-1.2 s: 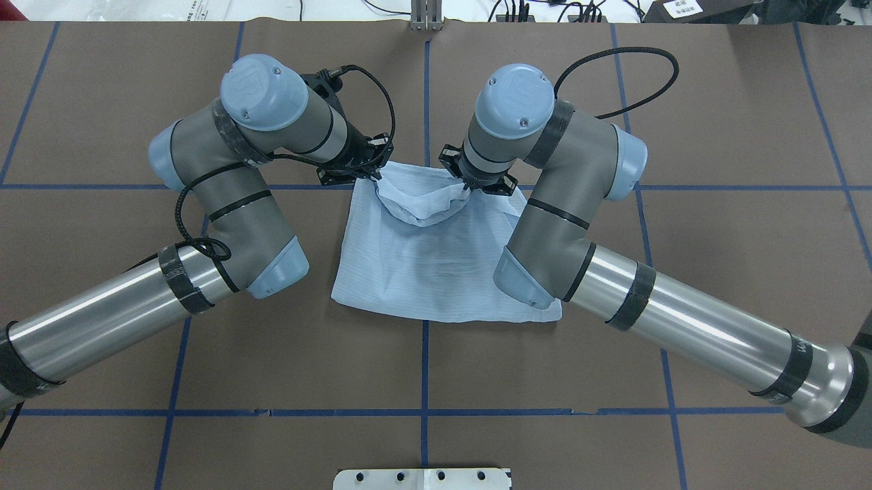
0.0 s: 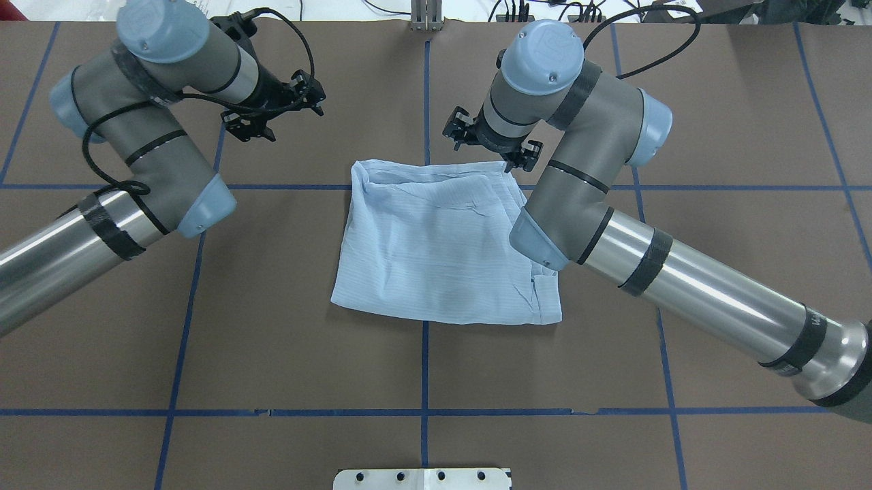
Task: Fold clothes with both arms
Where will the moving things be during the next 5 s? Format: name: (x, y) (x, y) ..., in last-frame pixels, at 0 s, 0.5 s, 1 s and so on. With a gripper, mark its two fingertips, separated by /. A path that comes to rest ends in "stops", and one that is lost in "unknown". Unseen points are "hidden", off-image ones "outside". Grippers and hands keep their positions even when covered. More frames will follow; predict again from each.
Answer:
robot's left gripper: (274, 136)/(318, 113) (156, 108)/(207, 100) outside/(41, 93) outside outside outside outside outside outside outside outside
robot's right gripper: (462, 146)/(508, 165) (569, 110)/(623, 115) (750, 113)/(806, 103) outside outside outside outside outside outside stops

